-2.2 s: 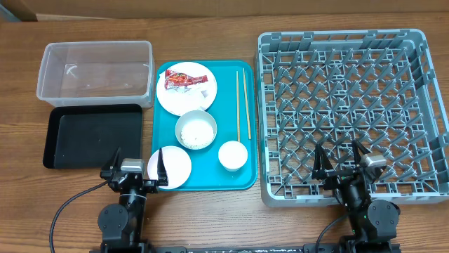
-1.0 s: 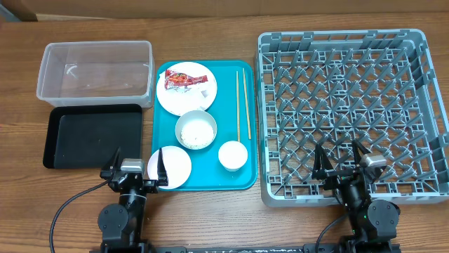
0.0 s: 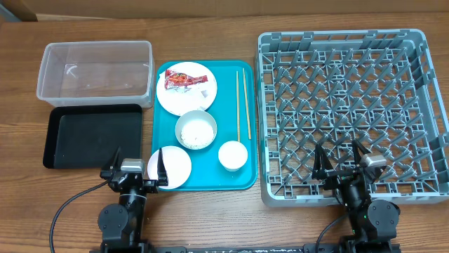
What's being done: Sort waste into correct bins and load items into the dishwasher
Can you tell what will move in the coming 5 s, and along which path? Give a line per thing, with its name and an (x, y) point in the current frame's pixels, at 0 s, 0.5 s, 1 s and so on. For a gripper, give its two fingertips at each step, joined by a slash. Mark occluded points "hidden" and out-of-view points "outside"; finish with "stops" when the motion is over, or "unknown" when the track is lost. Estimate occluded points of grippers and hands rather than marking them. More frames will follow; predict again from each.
robot's left gripper: (121, 148)/(159, 149) (121, 148)/(159, 149) (121, 148)/(159, 149) (121, 148)/(159, 149) (121, 148)/(159, 149) (122, 144)/(161, 147) (110, 115)/(154, 121) (137, 68)/(178, 79) (168, 59)/(203, 71) (178, 68)/(206, 81) (185, 85)/(200, 92)
robot's right gripper: (318, 144)/(352, 140) (318, 144)/(352, 140) (318, 144)/(352, 140) (318, 144)/(352, 140) (318, 144)/(353, 139) (318, 143)/(353, 137) (330, 137)/(370, 129) (335, 107)/(377, 104) (322, 95)/(361, 96) (314, 102)/(350, 105) (313, 103)/(349, 106)

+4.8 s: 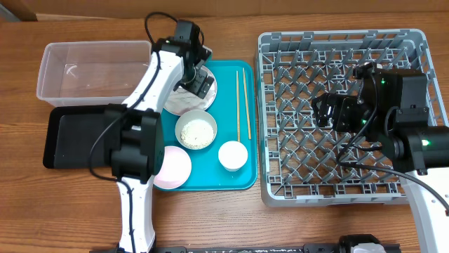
red wrapper: hidden (187, 84) (163, 58) (139, 58) (116, 76) (111, 80) stops
crumpled white napkin: (187, 94) (187, 94) (174, 61) (154, 57) (130, 73) (125, 77) stops
large pale pink plate: (187, 89) (187, 89) (187, 89) (187, 89) (187, 89) (187, 89) (187, 89) (187, 89) (187, 89) (186, 87) (186, 79)
robot's left gripper: (179, 78)/(204, 91) (191, 89)/(191, 89) (180, 29)/(180, 29) (110, 48)/(110, 48) (100, 66)/(127, 46) (107, 35)/(140, 25) (160, 62)/(191, 60) (193, 89)/(218, 90) (203, 115)/(221, 116) (209, 124)/(219, 125) (211, 126)/(211, 126)

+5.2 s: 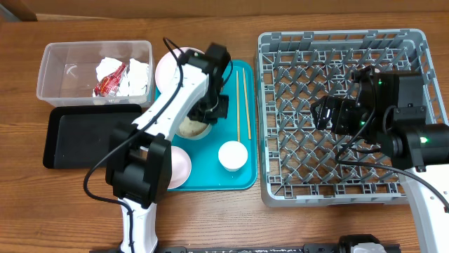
grey bowl: (192, 121) (158, 103) (114, 111) (114, 131) (118, 128) (116, 120) (115, 120) (109, 116) (104, 107) (135, 112) (166, 118)
white rice: (192, 124) (157, 107) (112, 115) (112, 135) (112, 141) (111, 143) (115, 143) stops
robot's left gripper: (212, 121)/(213, 121) (182, 99)/(182, 99) (130, 106)/(131, 106) (139, 124)/(139, 124) (119, 117)/(119, 117) (115, 111)/(115, 111) (104, 110)/(104, 110) (99, 107)/(99, 107) (105, 83)/(105, 83) (204, 106)/(204, 107) (205, 126)/(207, 126)

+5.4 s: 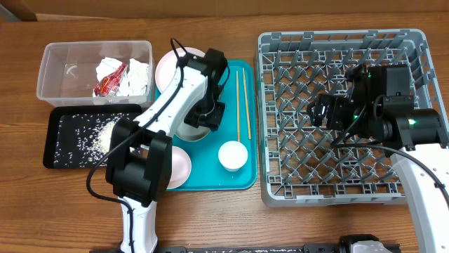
white cup: (233, 156) (233, 156) (234, 151) (238, 127) (242, 103) (246, 82) (249, 74) (246, 70) (252, 71) (281, 91) (294, 139)
robot's left gripper: (199, 126)/(213, 129) (214, 127)/(225, 130) (218, 140)/(229, 144) (223, 145)/(223, 145) (221, 105)/(221, 105) (232, 82)/(232, 82) (235, 78)/(235, 78) (234, 76)/(234, 76) (231, 80)/(234, 73) (201, 80)/(214, 77) (178, 87)/(200, 85)
robot's right gripper: (308, 109)/(342, 115) (308, 109)/(342, 115) (308, 109)/(342, 115) (308, 109)/(342, 115) (293, 103)/(321, 107) (278, 83)/(295, 74) (264, 80)/(270, 67) (254, 82)/(257, 71) (252, 81)/(255, 72) (291, 89)/(304, 95) (291, 147)/(313, 153)

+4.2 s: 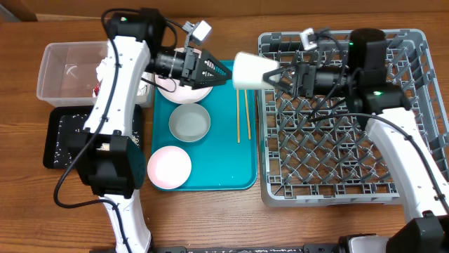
grey bowl: (189, 122) (189, 122) (189, 122) (189, 122) (189, 122) (189, 122) (189, 122) (191, 122) (196, 125) (240, 91) (261, 75)
white cup: (255, 72) (297, 105) (292, 162) (287, 177) (288, 183) stops
robot's left gripper: (223, 80)/(229, 74) (187, 84)/(205, 81) (179, 87)/(200, 86) (179, 87)/(201, 86) (177, 85)/(199, 84) (143, 56)/(170, 54) (131, 57)/(162, 54) (115, 50)/(155, 47) stops
robot's right gripper: (266, 77)/(271, 76) (300, 109)/(317, 116) (289, 159)/(312, 165) (282, 170)/(305, 175) (270, 156)/(305, 163) (234, 81)/(263, 88) (212, 107)/(231, 110) (208, 122)/(215, 123) (216, 125)/(216, 125) (267, 94)/(267, 95) (338, 55)/(339, 55)

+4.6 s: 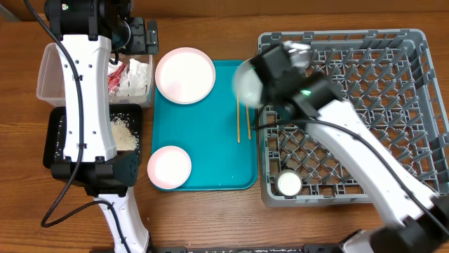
grey bowl: (251, 83) (264, 73) (277, 63) (290, 53) (279, 70) (277, 73) stops
small pink dish: (169, 167) (169, 167) (169, 167) (169, 167) (169, 167) (169, 167) (169, 167) (170, 167) (172, 166) (181, 164) (221, 135)
robot's right gripper: (291, 84)/(291, 84) (334, 51)/(335, 51) (314, 53)/(314, 53) (299, 60)/(304, 59) (262, 84)/(278, 75) (220, 89)/(252, 83) (193, 137)/(220, 134) (190, 154)/(208, 153) (190, 161)/(199, 160) (201, 164)/(201, 164) (244, 136)/(244, 136)

